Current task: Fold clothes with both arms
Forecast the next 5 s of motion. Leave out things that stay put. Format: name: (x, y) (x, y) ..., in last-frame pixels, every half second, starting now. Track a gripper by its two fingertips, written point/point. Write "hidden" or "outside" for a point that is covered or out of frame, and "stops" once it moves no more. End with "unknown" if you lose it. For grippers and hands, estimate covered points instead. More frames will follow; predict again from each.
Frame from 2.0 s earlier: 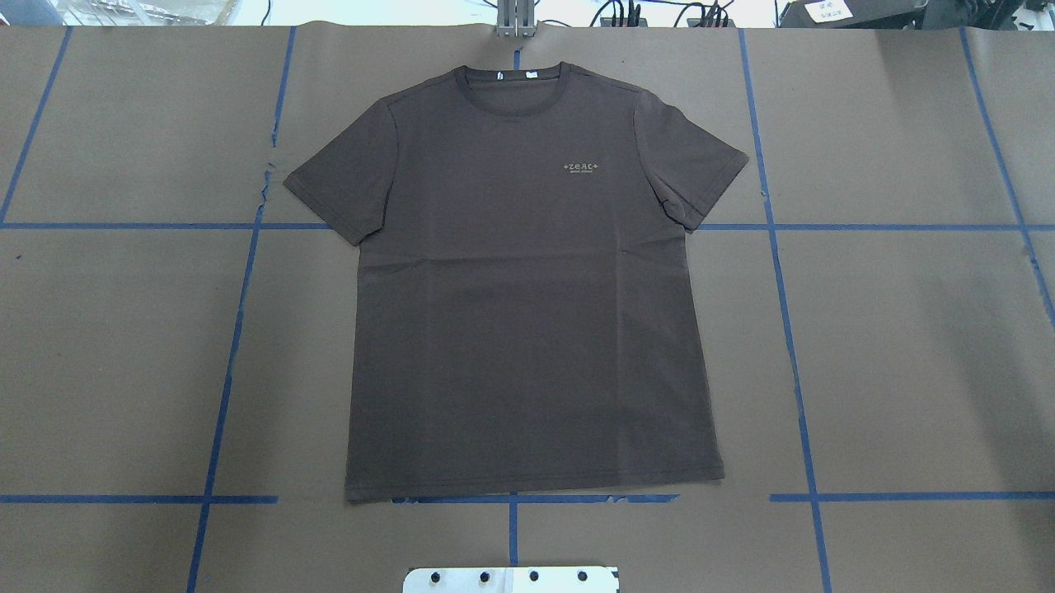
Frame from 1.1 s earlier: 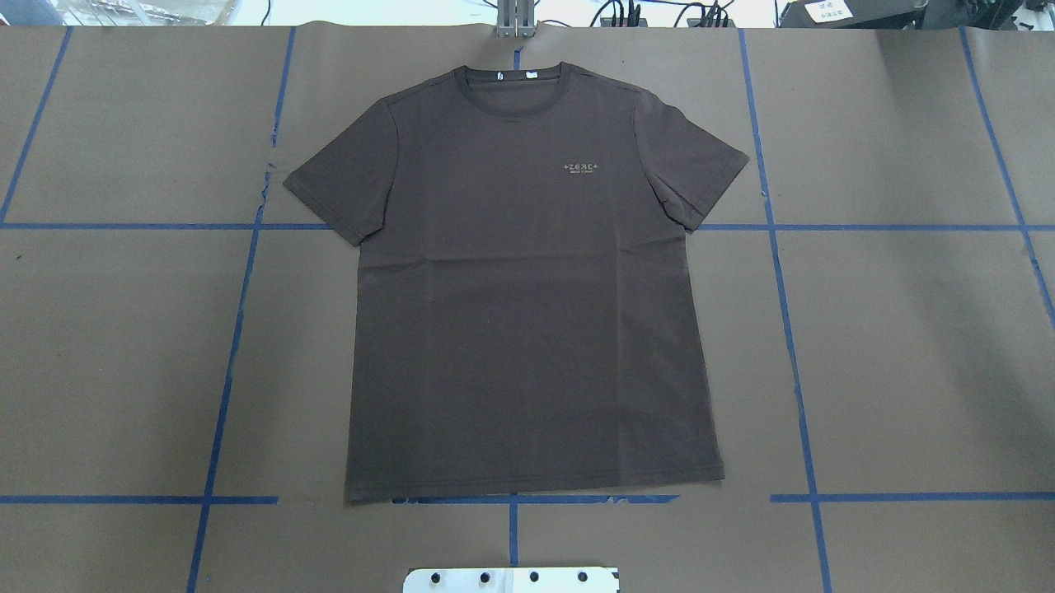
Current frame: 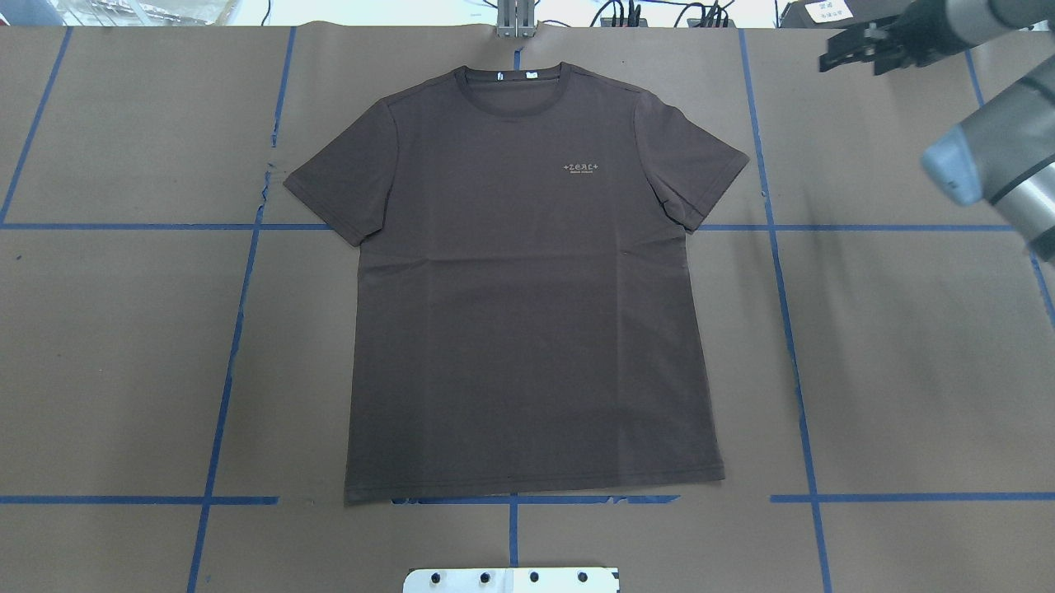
robot's right gripper: (822, 65)/(873, 67) (724, 108)/(764, 113) (720, 132)/(750, 134) (722, 144)/(752, 145) (725, 151)/(755, 152) (726, 155)/(753, 156) (737, 155)/(739, 155) (710, 134)/(711, 134) (627, 126)/(628, 127) (598, 138)/(608, 140) (604, 110)/(655, 115)

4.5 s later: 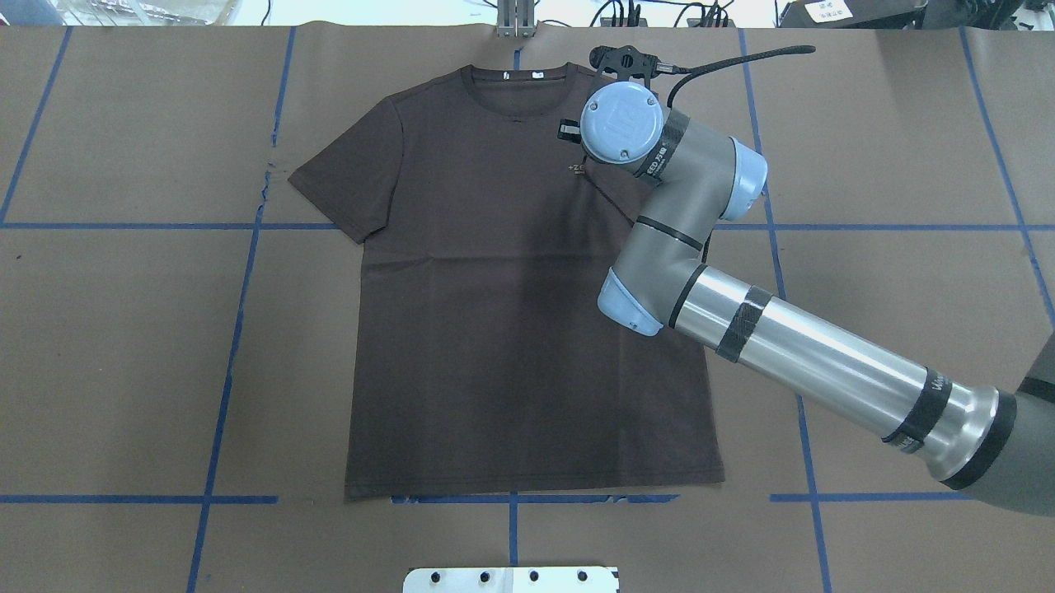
robot's left gripper: outside outside (112, 101)/(162, 113) (236, 137)/(268, 137) (274, 156)/(302, 156) (281, 166)/(309, 166) (286, 171)/(312, 171) (300, 173)/(305, 173) (330, 160)/(331, 160) (403, 165)/(404, 165) (419, 168)/(420, 168)
robot's right gripper: (599, 138)/(607, 140) (604, 110)/(654, 115) (745, 78)/(805, 76) (885, 82)/(940, 75) (905, 88)/(960, 81) stops

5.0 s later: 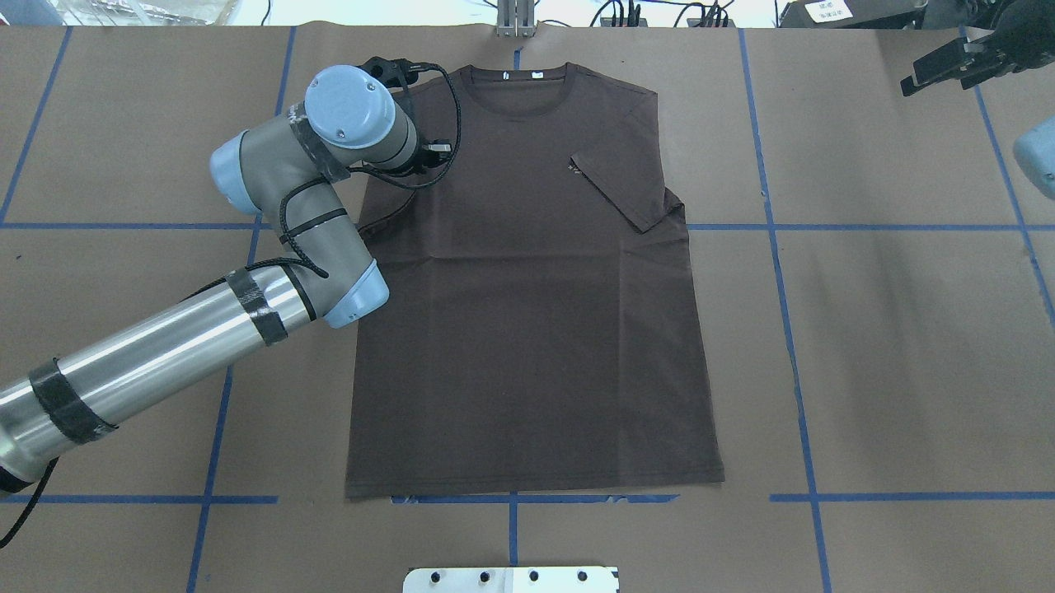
robot's left gripper: (420, 168)/(421, 168) (410, 165)/(442, 163) (388, 177)/(447, 177) (376, 275)/(439, 276) (384, 380)/(442, 369) (358, 449)/(399, 438) (335, 475)/(376, 465) (339, 493)/(374, 485) (343, 495)/(370, 488) (346, 495)/(366, 490) (354, 494)/(358, 493)
robot's right gripper: (906, 88)/(961, 81) (896, 84)/(952, 80) (815, 118)/(873, 126) (763, 237)/(824, 258) (735, 341)/(787, 368) (713, 372)/(764, 400) stops

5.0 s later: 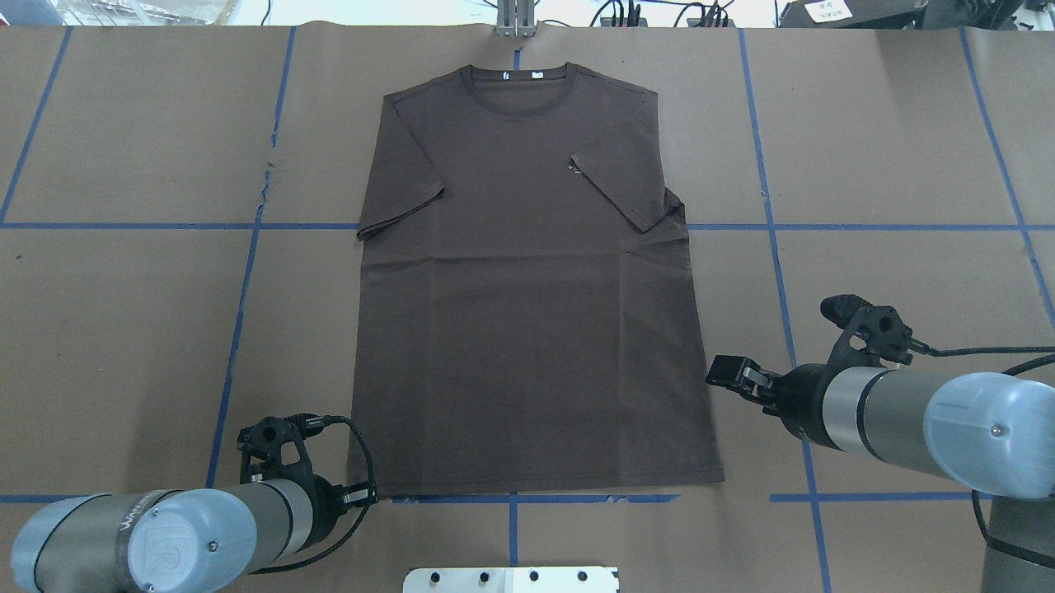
dark brown T-shirt: (527, 288) (527, 288) (527, 288) (527, 288) (527, 288) (527, 288) (527, 288) (527, 288) (530, 360) (531, 380) (526, 284)
robot's left gripper: (354, 494)/(358, 493) (358, 493)/(359, 493) (361, 491)/(362, 490) (360, 482)/(361, 482) (360, 480)/(361, 479) (361, 478)/(362, 477) (361, 477)/(362, 476) (361, 478)/(362, 478) (319, 520)/(321, 520) (301, 470)/(303, 470) (302, 286)/(303, 286)
robot's right gripper: (711, 375)/(763, 402) (711, 390)/(753, 414) (711, 427)/(745, 444) (707, 458)/(738, 473) (710, 465)/(738, 478) (704, 470)/(728, 481) (714, 474)/(716, 475) (714, 465)/(715, 466) (761, 492)/(763, 493) (776, 457)/(778, 458) (761, 313)/(763, 314)

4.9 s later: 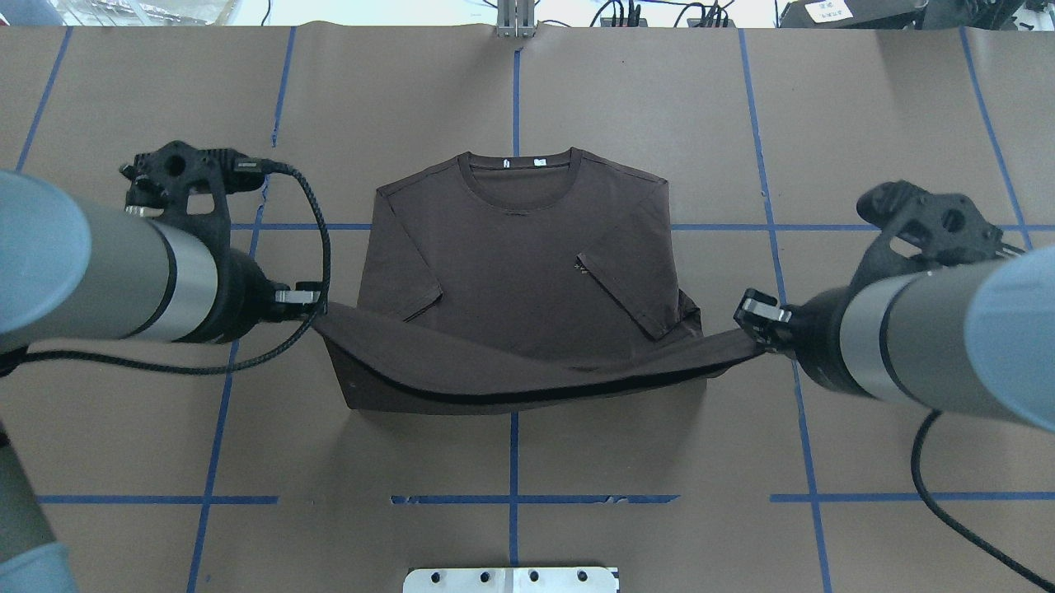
dark brown T-shirt: (526, 288) (529, 267) (525, 261) stops
robot's left gripper: (301, 315)/(302, 315) (318, 195)/(319, 195) (344, 161)/(345, 161) (362, 160)/(363, 161) (360, 168)/(363, 168) (326, 169)/(376, 176) (321, 254)/(375, 256) (343, 315)/(371, 313) (342, 345)/(368, 343) (353, 351)/(366, 349) (357, 348)/(358, 348)
robot's right gripper: (765, 343)/(766, 344) (732, 202)/(733, 203) (686, 153)/(687, 154) (680, 158)/(681, 159) (683, 162)/(687, 163) (673, 135)/(721, 149) (691, 133)/(748, 145) stops

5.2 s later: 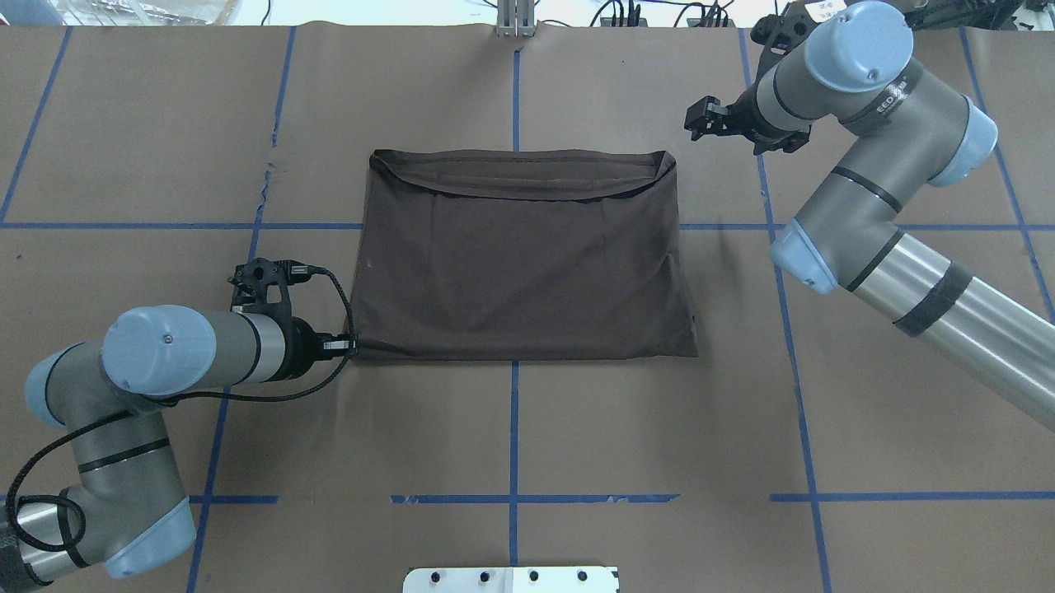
dark brown T-shirt: (523, 257) (476, 246) (434, 220) (419, 194) stops
robot's left gripper: (348, 344)/(350, 344) (277, 249)/(278, 249) (266, 140)/(267, 141) (277, 94)/(279, 95) (245, 88)/(291, 102) (239, 91)/(293, 107) (241, 94)/(295, 110) (244, 98)/(298, 113) stops
robot's right gripper: (696, 135)/(753, 147) (696, 133)/(753, 147) (694, 132)/(751, 146) (681, 133)/(737, 149) (613, 145)/(667, 161) (543, 144)/(582, 157) (515, 169)/(545, 177) (518, 187)/(544, 193) (522, 196)/(549, 202) (525, 196)/(546, 201) (534, 197)/(537, 197)

